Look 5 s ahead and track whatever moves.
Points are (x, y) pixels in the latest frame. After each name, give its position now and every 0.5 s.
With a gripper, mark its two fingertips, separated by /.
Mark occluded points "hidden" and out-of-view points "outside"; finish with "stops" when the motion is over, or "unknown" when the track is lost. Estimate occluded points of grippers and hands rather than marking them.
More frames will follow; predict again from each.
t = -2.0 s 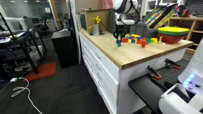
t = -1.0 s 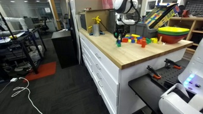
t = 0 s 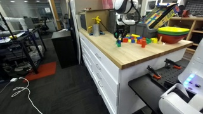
green cylinder block: (117, 42) (117, 42) (117, 42) (117, 42) (117, 42) (117, 42) (117, 42) (116, 39) (118, 36) stops
gripper: (122, 42)/(118, 42) (124, 41)/(116, 42) (123, 39)/(114, 40) (120, 39)/(112, 39) (120, 40)/(113, 41) (119, 41)/(114, 41) (118, 41)/(115, 42) (117, 38)/(115, 38) (119, 35)/(117, 36) stops

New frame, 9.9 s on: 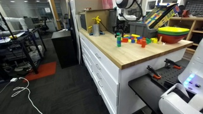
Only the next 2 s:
gripper: (122, 37)/(116, 37) (123, 36)/(115, 36) (124, 34)/(116, 34) (126, 31)/(118, 31) (128, 28)/(120, 28)

